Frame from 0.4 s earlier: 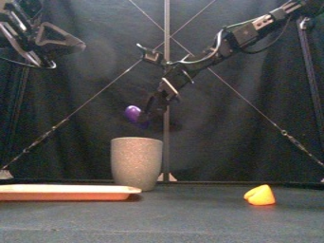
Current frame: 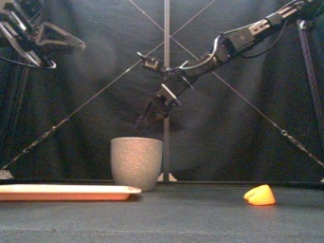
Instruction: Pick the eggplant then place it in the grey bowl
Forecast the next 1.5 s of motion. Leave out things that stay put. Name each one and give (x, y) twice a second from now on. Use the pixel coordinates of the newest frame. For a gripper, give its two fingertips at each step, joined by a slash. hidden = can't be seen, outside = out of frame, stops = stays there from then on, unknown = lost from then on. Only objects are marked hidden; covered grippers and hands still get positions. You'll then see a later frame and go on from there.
right gripper: (137, 127)/(139, 130) (164, 73)/(169, 82) (224, 43)/(219, 60) (259, 25)/(248, 47)

